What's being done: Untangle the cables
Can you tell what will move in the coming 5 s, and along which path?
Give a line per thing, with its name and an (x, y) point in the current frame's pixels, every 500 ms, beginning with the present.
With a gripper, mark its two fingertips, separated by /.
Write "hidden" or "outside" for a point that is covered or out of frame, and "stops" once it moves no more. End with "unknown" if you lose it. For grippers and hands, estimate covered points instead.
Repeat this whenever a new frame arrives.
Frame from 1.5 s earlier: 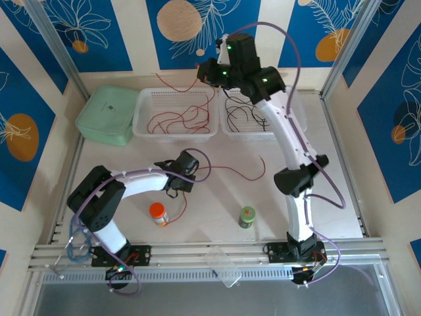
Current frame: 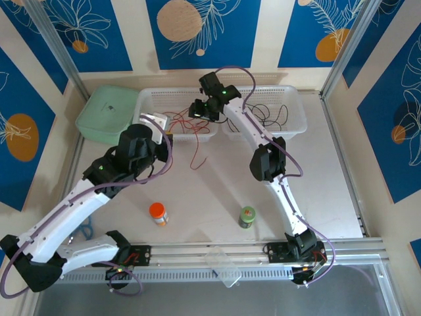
thin red cable: (183, 144) (185, 124) (184, 105) (181, 98) (183, 104) (188, 111) (186, 116) stops
robot's left gripper: (169, 134)/(169, 134) (164, 112)/(165, 112) (159, 85)/(159, 85) (157, 73)/(157, 73) (167, 84)/(167, 84) (171, 104)/(172, 104) (168, 119)/(173, 118) (153, 100)/(173, 99) (112, 155)/(138, 152) (118, 153)/(142, 152) (120, 151)/(143, 150)
robot's right gripper: (193, 116)/(202, 118) (203, 108)/(214, 109) (250, 122)/(262, 124) (267, 143)/(278, 146) (265, 154)/(276, 157) (267, 156)/(277, 159) (265, 156)/(276, 159) (272, 159)/(287, 163) (277, 162)/(296, 165) (274, 157)/(292, 159) (266, 144)/(287, 144)

